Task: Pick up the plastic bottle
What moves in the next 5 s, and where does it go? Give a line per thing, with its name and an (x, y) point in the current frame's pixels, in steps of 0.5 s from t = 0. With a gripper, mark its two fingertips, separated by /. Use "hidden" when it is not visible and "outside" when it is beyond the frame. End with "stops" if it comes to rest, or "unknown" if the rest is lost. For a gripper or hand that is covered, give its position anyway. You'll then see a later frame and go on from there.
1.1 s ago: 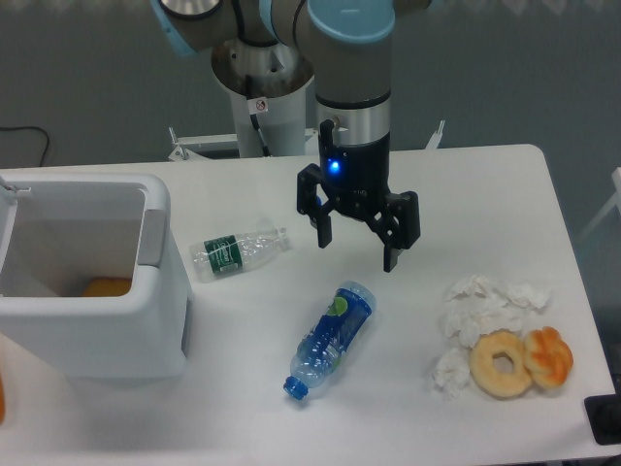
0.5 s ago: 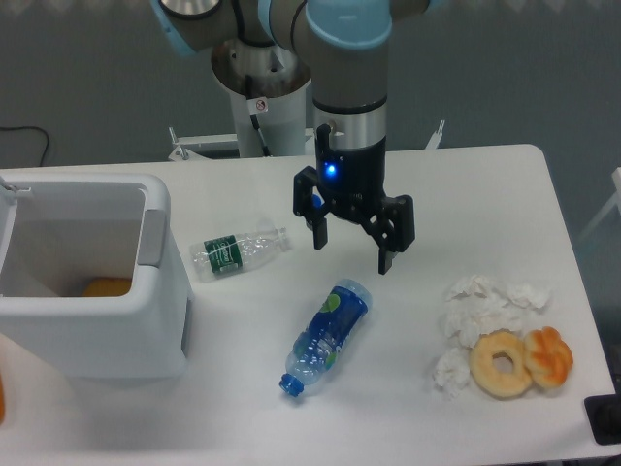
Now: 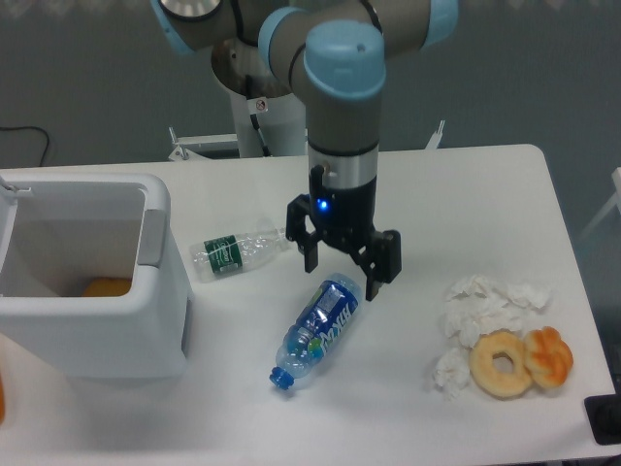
blue plastic bottle: (318, 330) (325, 335) (330, 339) (326, 336) (320, 332) (322, 334) (323, 336) (322, 336) (327, 343) (337, 354) (339, 349)
gripper: (369, 295)/(313, 269) (354, 323)/(305, 294) (351, 336)/(305, 307) (362, 329)/(316, 302) (362, 328)/(317, 301) (350, 328)/(308, 299) (349, 327)/(307, 299) (344, 326)/(313, 305) (345, 327)/(317, 308) (373, 346)/(340, 326) (372, 328)/(336, 307)

